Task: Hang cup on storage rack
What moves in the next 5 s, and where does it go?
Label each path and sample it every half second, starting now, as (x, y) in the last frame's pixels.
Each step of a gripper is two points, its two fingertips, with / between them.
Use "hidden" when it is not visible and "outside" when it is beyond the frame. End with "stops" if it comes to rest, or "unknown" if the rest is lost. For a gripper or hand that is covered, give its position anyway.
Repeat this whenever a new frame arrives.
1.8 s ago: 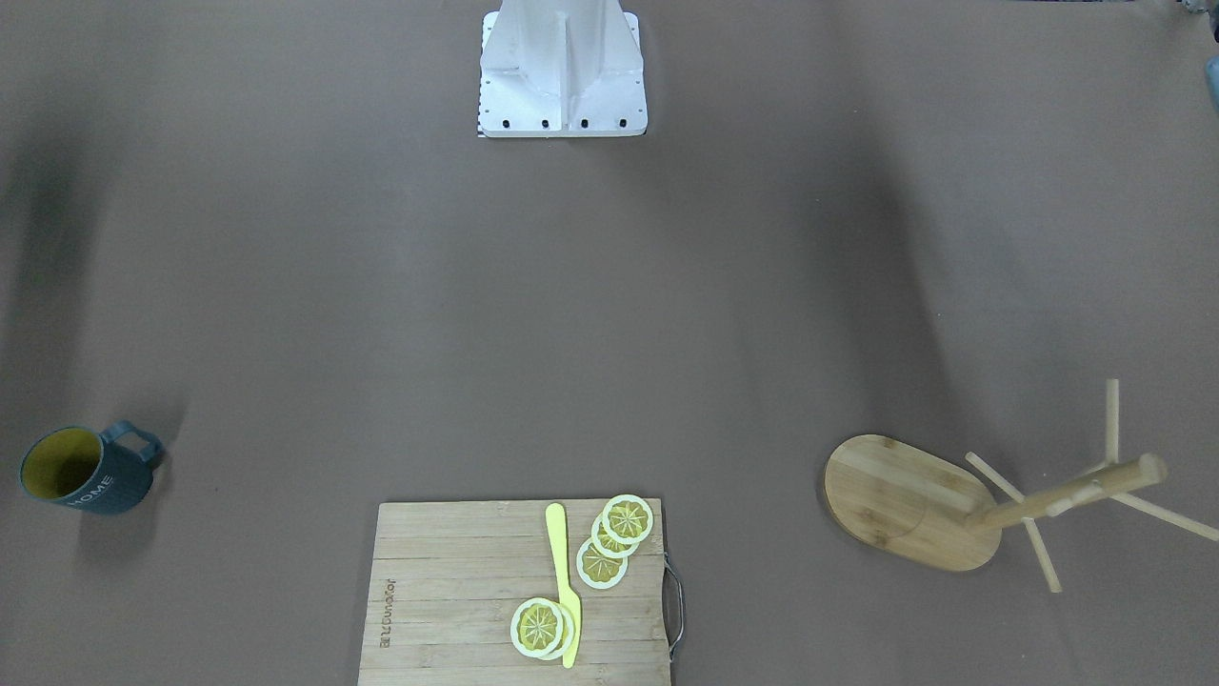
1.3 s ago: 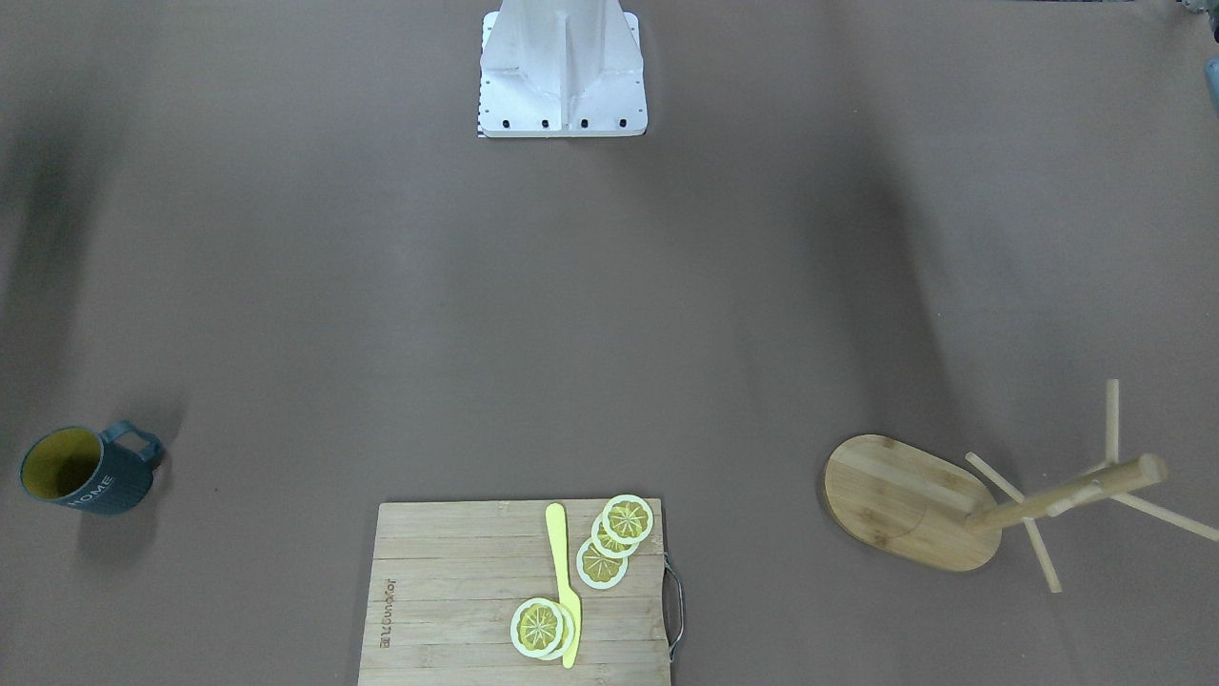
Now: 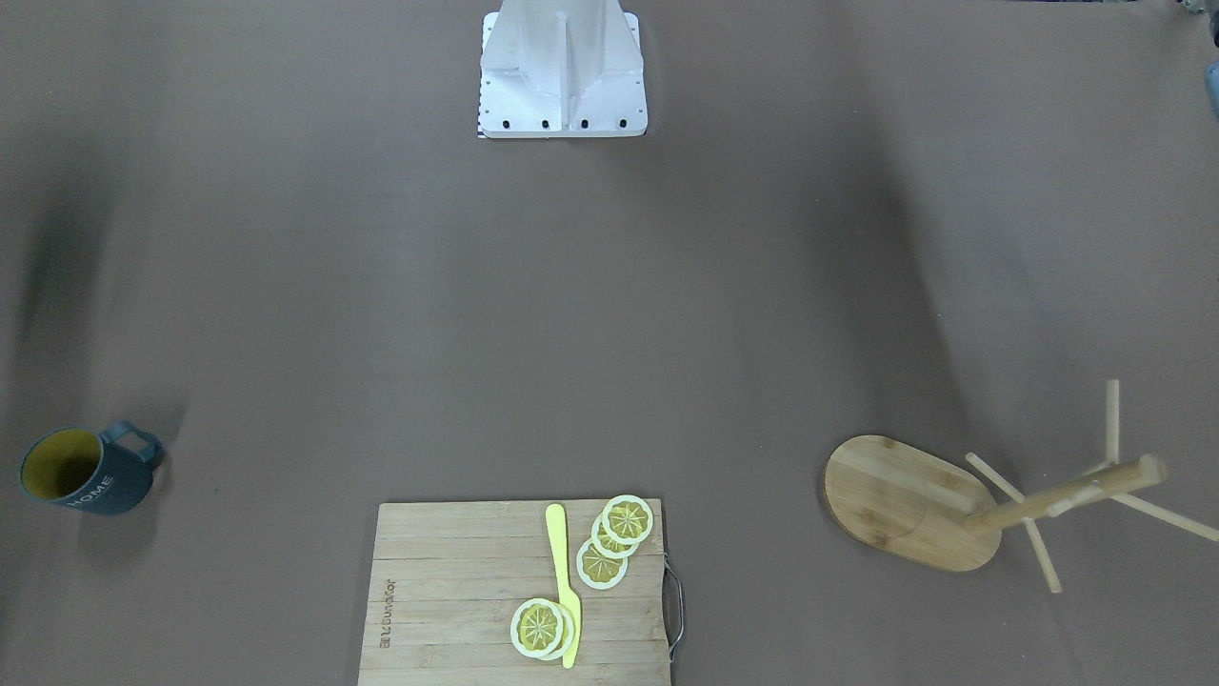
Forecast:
blue mug with yellow interior: (91, 469) (91, 469) (91, 469) (91, 469) (91, 469) (91, 469) (194, 432) (346, 378) (498, 323) (563, 300) (568, 298)
robot's left gripper: outside outside outside outside outside outside outside outside outside/(1191, 296) outside/(1159, 309) outside/(1148, 326)
robot's right gripper: outside (48, 445)/outside (56, 450)/outside (59, 436)/(2, 415) (61, 448)/(7, 426) (72, 451)/(37, 436) (89, 431)/(86, 430) (267, 365)/(264, 364) (482, 299)/(480, 298) (548, 260)/(545, 259) (548, 261)/(544, 260)

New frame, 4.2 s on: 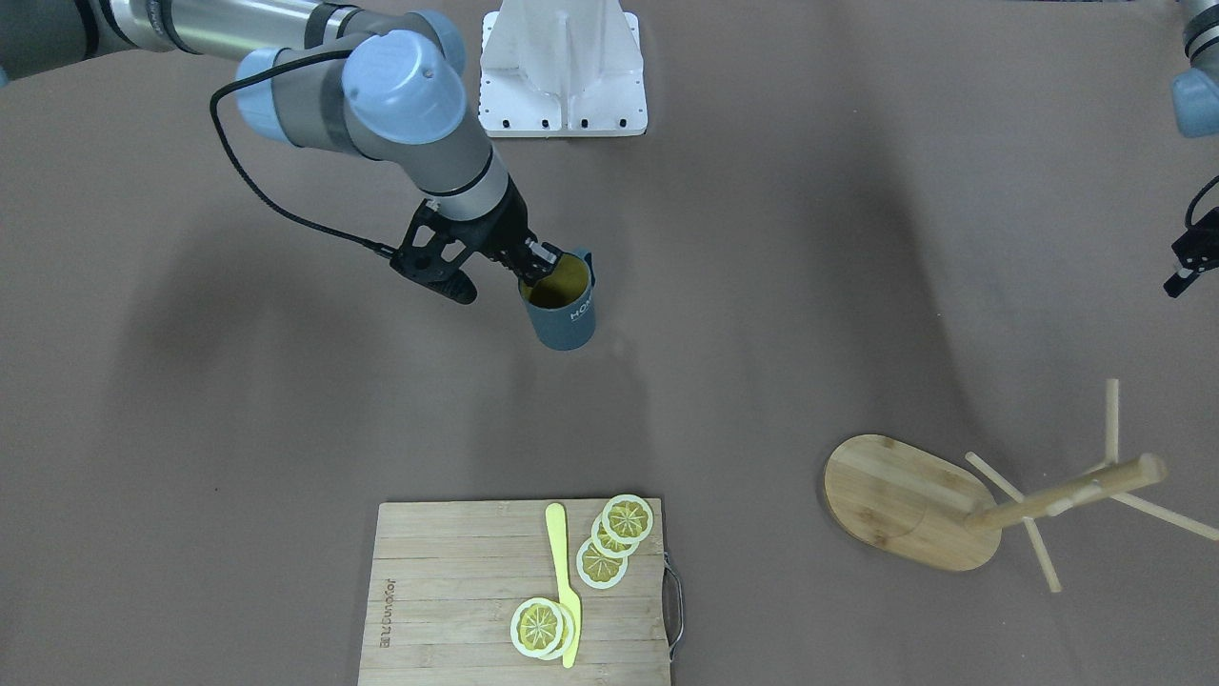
robot's left gripper: outside/(1172, 297) outside/(1158, 318) (1185, 353)/(1116, 327) (1058, 324)/(999, 289) (913, 279)/(860, 236) (798, 263)/(743, 215) (677, 255)/(626, 213) (639, 279)/(589, 241) (630, 295)/(581, 260) (611, 298)/(572, 269) (581, 278)/(569, 269)
robot's right gripper: (528, 276)/(525, 275) (548, 261)/(546, 259) (558, 263)/(537, 253) (546, 267)/(489, 241) (413, 293)/(356, 267) (226, 324)/(161, 302) (101, 339)/(27, 326) (83, 346)/(6, 334) (86, 349)/(8, 336) (93, 353)/(15, 341) (96, 355)/(18, 343)

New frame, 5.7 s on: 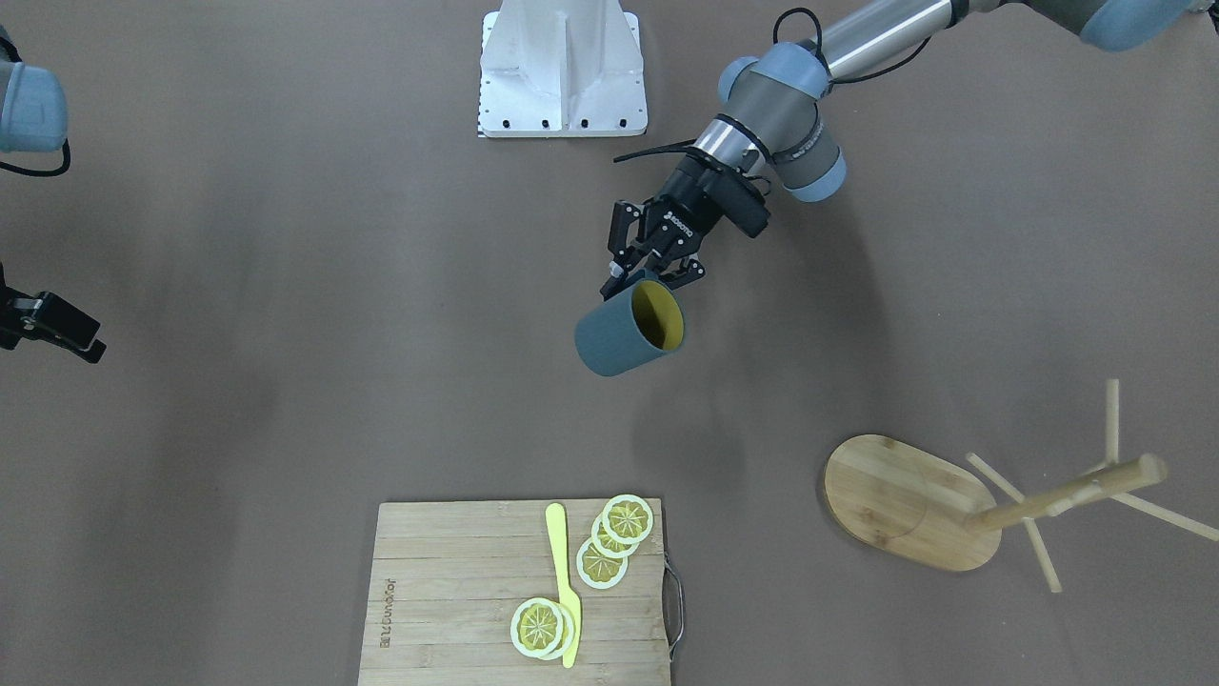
blue mug with yellow interior: (630, 326) (799, 429) (934, 507) (991, 528) (1025, 528) (1029, 517) (1004, 495) (1004, 484) (1010, 475) (1018, 469) (1034, 472)
robot's left gripper: (606, 302)/(594, 293) (735, 390)/(732, 386) (889, 475)/(900, 479) (952, 488)/(971, 494) (1013, 492)/(1040, 498) (1033, 489)/(1061, 495) (990, 452)/(1017, 458) (961, 426)/(984, 431) (969, 420)/(991, 426) (1005, 430)/(1028, 436) (1023, 435)/(1047, 441)
robot's right gripper: (96, 354)/(17, 343) (98, 352)/(19, 342) (101, 350)/(21, 341) (102, 353)/(22, 344) (104, 354)/(25, 345) (110, 357)/(30, 347) (114, 356)/(36, 345) stops

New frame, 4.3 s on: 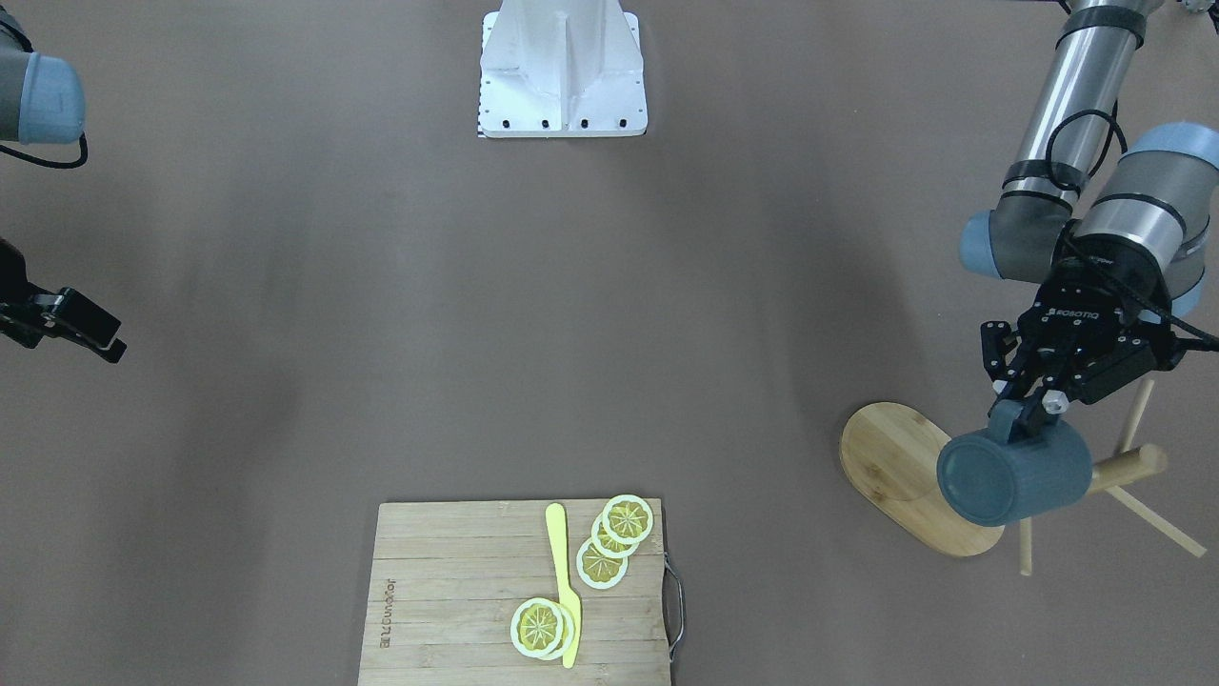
robot's left gripper: (993, 426)/(1016, 431) (1020, 435)/(1043, 440) (1022, 433)/(1052, 439) (998, 396)/(1094, 411) (1036, 325)/(1114, 318) (1110, 299)/(1125, 267) outside outside outside outside/(1197, 250) outside/(1192, 230)
robot's right gripper: (117, 354)/(39, 342) (119, 353)/(42, 341) (122, 352)/(46, 339) (130, 351)/(53, 338) (130, 351)/(54, 339) (114, 357)/(36, 344) (36, 365)/outside outside outside outside outside

